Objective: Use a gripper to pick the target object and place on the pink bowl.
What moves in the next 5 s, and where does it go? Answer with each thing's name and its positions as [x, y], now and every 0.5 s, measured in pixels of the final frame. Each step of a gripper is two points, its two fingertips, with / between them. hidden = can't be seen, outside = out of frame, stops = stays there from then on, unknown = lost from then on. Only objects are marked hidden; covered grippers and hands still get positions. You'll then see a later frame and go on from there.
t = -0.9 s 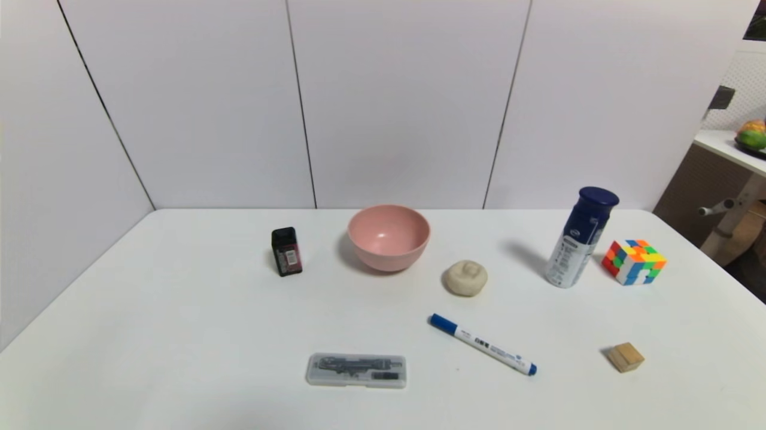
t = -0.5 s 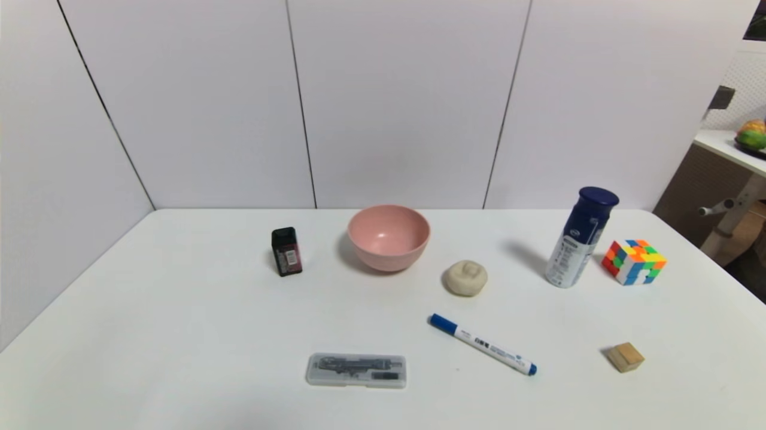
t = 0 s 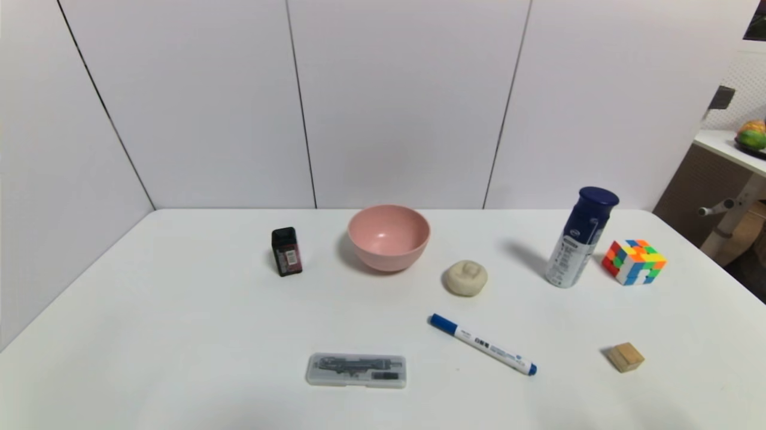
blue and white bottle: [580, 237] [580, 237] [580, 237] [580, 237] [580, 237] [580, 236] [579, 235] [579, 234] [579, 230] [568, 199] [502, 161]
robot's right gripper: outside outside [610, 169]/[679, 163] [588, 206]/[654, 200] [583, 241]/[646, 235] [569, 239]/[629, 235] [554, 241]/[611, 237] [545, 238]/[598, 234] [557, 235]/[581, 234] [554, 208]/[577, 206] [472, 156]/[490, 150]

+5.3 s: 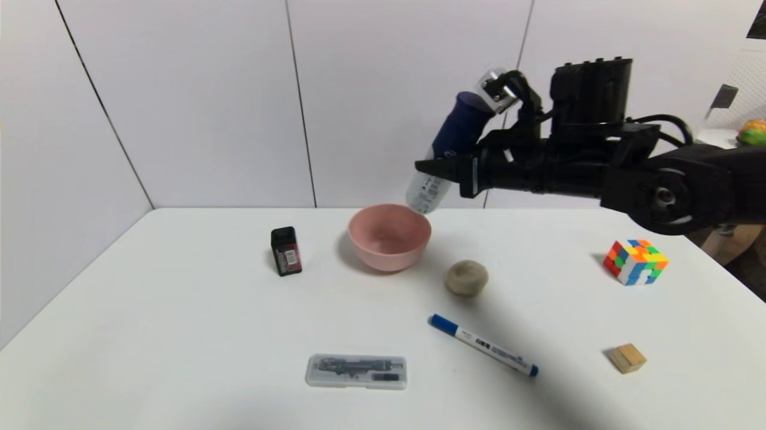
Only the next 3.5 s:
blue and white bottle: [449, 152] [424, 177] [399, 202] [397, 205] [394, 208] stops
robot's right gripper: [421, 161]/[438, 152] [385, 187]/[400, 176] [380, 208]/[392, 195] [378, 209]/[398, 188] [388, 183]/[414, 156] [477, 141]/[513, 111] [661, 242]/[728, 209] [734, 429]/outside

